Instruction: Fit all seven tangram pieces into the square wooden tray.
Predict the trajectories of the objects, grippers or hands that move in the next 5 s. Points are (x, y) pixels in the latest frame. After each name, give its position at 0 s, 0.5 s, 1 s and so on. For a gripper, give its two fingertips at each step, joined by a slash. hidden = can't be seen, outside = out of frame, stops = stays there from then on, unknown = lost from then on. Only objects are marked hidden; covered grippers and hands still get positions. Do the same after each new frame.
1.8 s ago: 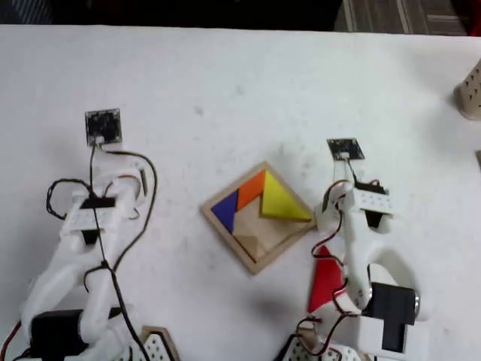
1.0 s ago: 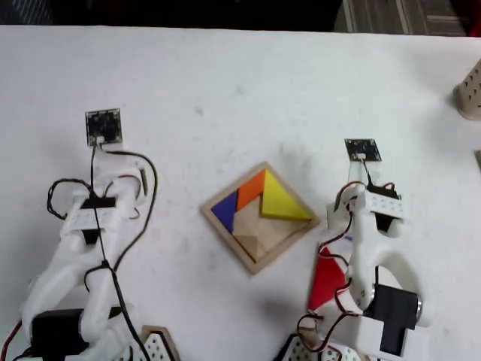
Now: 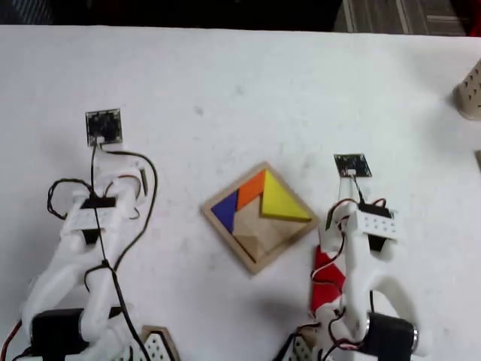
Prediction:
right gripper: (331, 250)/(356, 248) (333, 242)/(358, 241) (335, 235)/(358, 237) (337, 227)/(358, 233) (338, 223)/(358, 231) (338, 221)/(358, 231) (344, 224)/(359, 232) (336, 214)/(350, 220) (283, 207)/(296, 204) (249, 207)/(261, 197) (244, 207)/(256, 195)

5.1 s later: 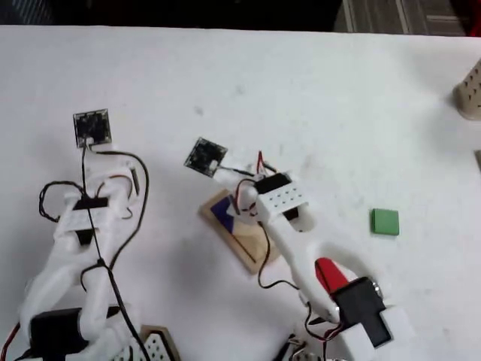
small blue triangle: hidden (244, 193) (244, 193) (247, 194) (250, 198) (253, 202) (254, 205) (253, 214) hidden hidden hidden
left gripper: (115, 188)/(125, 188) (126, 187)/(137, 188) (208, 183)/(219, 188) (232, 192)/(242, 198) (236, 197)/(246, 203) (240, 200)/(249, 207) (242, 200)/(251, 207) (247, 205)/(256, 212) (246, 219)/(255, 226) (245, 224)/(254, 232) (245, 224)/(254, 231)
right gripper: (243, 208)/(255, 194) (292, 212)/(310, 202) (337, 233)/(359, 233) (344, 236)/(367, 237) stops

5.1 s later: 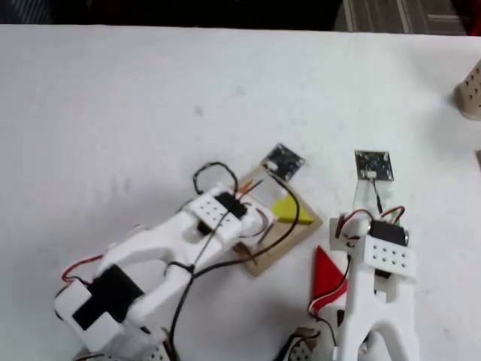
left gripper: (245, 223)/(254, 231) (243, 217)/(252, 224) (244, 216)/(253, 223) (243, 216)/(253, 223) (243, 215)/(252, 222) (248, 220)/(257, 227) (248, 222)/(257, 228) (240, 220)/(249, 226) (209, 198)/(219, 203) (191, 183)/(201, 187) (188, 182)/(199, 185)
right gripper: (344, 237)/(367, 238) (344, 237)/(367, 238) (344, 237)/(367, 238) (344, 237)/(367, 238) (344, 237)/(367, 238) (344, 237)/(367, 238) (344, 237)/(367, 238) (344, 237)/(367, 238) (358, 229)/(385, 230) (368, 224)/(397, 225) (370, 223)/(398, 223)

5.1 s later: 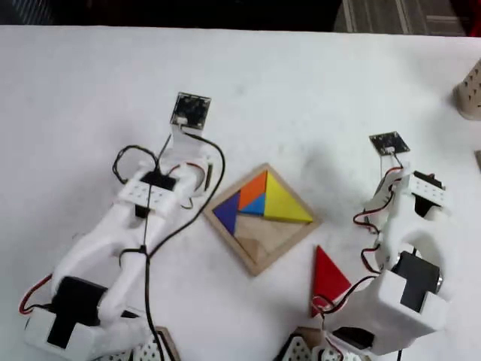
green square: hidden (372, 217) (293, 209) (263, 220) (265, 227) hidden hidden hidden hidden (248, 226) (248, 226)
left gripper: (188, 181)/(198, 185) (187, 181)/(198, 185) (175, 178)/(186, 181) (173, 178)/(183, 180) (184, 180)/(194, 184) (244, 219)/(253, 226) (269, 236)/(276, 244) (261, 231)/(269, 239) (246, 220)/(254, 226) (225, 203)/(235, 209) (205, 191)/(215, 195)
right gripper: (370, 223)/(398, 223) (358, 217)/(386, 215) (280, 212)/(306, 208) (250, 224)/(276, 216) (287, 211)/(314, 207) (323, 210)/(351, 212) (335, 212)/(363, 216) (334, 212)/(362, 217) (339, 218)/(366, 223) (346, 229)/(372, 234) (336, 263)/(360, 267)

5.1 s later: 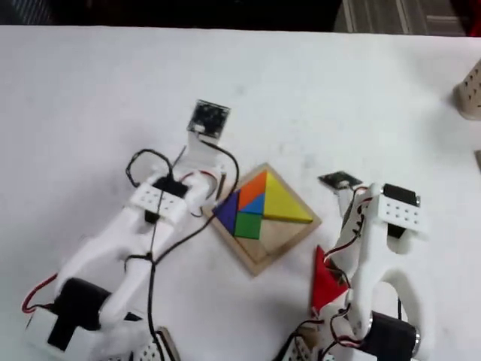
large red triangle: (326, 281) (319, 284) (311, 295) stops
left gripper: (201, 189)/(211, 193) (194, 181)/(204, 185) (191, 179)/(201, 183) (175, 169)/(186, 172) (172, 168)/(183, 171) (213, 193)/(223, 199) (276, 287)/(280, 296) (301, 302)/(304, 311) (301, 305)/(305, 314) (301, 283)/(306, 293) (298, 287)/(303, 296)
right gripper: (334, 271)/(356, 275) (325, 280)/(346, 278) (326, 292)/(342, 283) (320, 272)/(331, 259) (317, 263)/(335, 256) (412, 233)/(431, 241) (463, 248)/(478, 262) outside outside outside outside

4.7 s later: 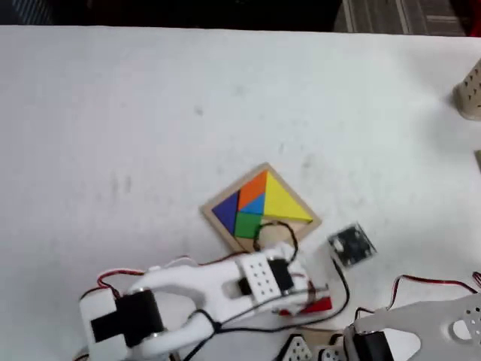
large red triangle: (311, 295) (311, 295) (311, 295) (304, 283) (304, 265) (328, 244) (328, 244) (326, 246) (324, 248) (328, 240) (343, 219)
left gripper: (301, 275)/(306, 284) (297, 295)/(301, 305) (298, 306)/(302, 316) (299, 291)/(304, 302) (295, 270)/(301, 281) (279, 246)/(287, 256) (250, 247)/(259, 255) (210, 220)/(222, 225) (170, 193)/(184, 195) (162, 187)/(177, 190) (162, 187)/(177, 190)
right gripper: outside outside outside outside outside outside (409, 233)/(426, 233) (375, 250)/(385, 234) (340, 268)/(344, 235) (338, 259)/(342, 230) (350, 238)/(361, 214)

